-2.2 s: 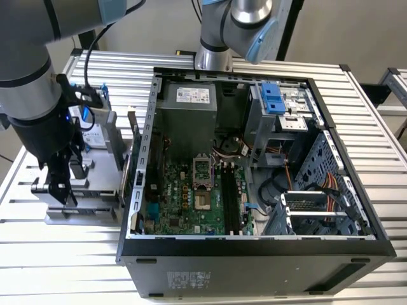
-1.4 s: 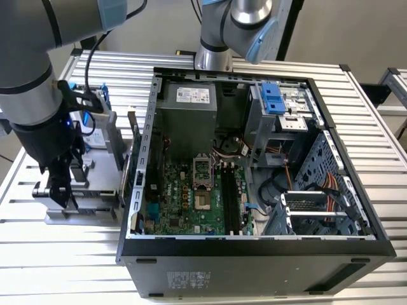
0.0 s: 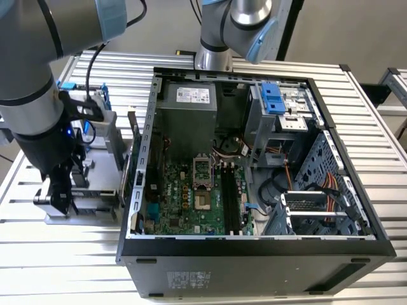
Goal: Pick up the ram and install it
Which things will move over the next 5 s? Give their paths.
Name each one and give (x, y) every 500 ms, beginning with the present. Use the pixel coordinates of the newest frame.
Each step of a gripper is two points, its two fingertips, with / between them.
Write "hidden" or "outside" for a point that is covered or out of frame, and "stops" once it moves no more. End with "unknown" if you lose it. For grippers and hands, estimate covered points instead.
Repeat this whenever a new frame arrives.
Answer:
black robot gripper: (78, 213)/(84, 186) (78, 215)/(84, 187) (78, 216)/(84, 188) (78, 218)/(85, 189) (78, 219)/(85, 191) (78, 221)/(85, 192) (79, 222)/(85, 194) (79, 224)/(86, 196) (79, 226)/(86, 198) stops

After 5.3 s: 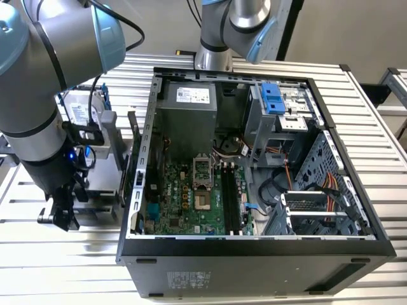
black robot gripper: (78, 229)/(85, 201) (79, 228)/(86, 200) (79, 226)/(86, 199) (80, 225)/(86, 198) (80, 224)/(86, 197) (80, 224)/(86, 198) (80, 224)/(86, 199) (81, 224)/(86, 200) (81, 224)/(86, 201) (81, 222)/(85, 203) (81, 220)/(85, 204)

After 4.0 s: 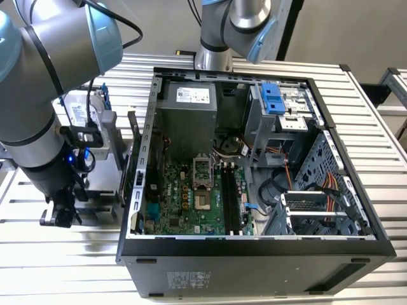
black robot gripper: (81, 224)/(86, 201) (81, 222)/(85, 203) (81, 220)/(85, 204) (81, 219)/(84, 205) (81, 218)/(84, 206) (82, 215)/(83, 208) stops

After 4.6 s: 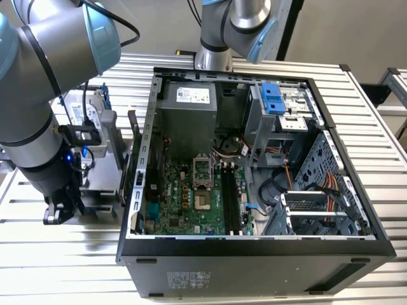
RAM stick: (81, 212) (81, 211) (81, 211) (81, 210) (81, 210) (80, 209) (80, 208) (79, 207) (79, 206) stops

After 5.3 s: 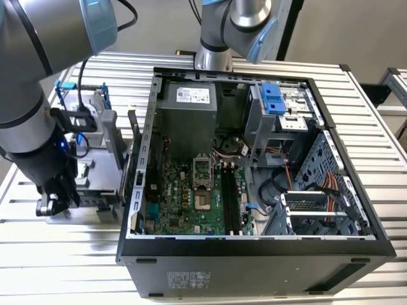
RAM stick: (77, 203) (77, 202) (76, 201) (76, 200) (75, 200) (75, 199) (74, 198) (73, 196) (72, 195) stops
black robot gripper: (78, 206)/(78, 201) (77, 205)/(78, 201) (77, 204)/(78, 200) (77, 204)/(77, 200) (76, 203)/(77, 199) (76, 202)/(76, 198) (75, 201)/(75, 196) (74, 200)/(74, 195) (73, 198)/(74, 194) stops

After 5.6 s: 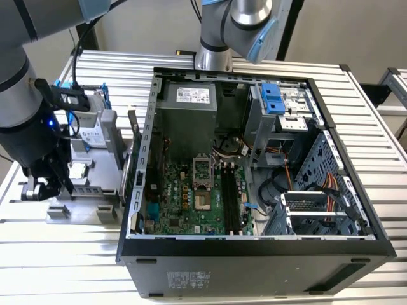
RAM stick: (70, 191) (69, 188) (68, 186) (67, 184) (66, 182) (65, 179) (64, 177) (63, 175) (62, 173) stops
black robot gripper: (71, 194)/(71, 189) (69, 192)/(70, 187) (68, 189)/(69, 185) (67, 187)/(68, 183) (66, 185)/(66, 180) (65, 183)/(65, 178) (63, 181)/(64, 176) (62, 179)/(63, 174) (61, 177)/(62, 172) stops

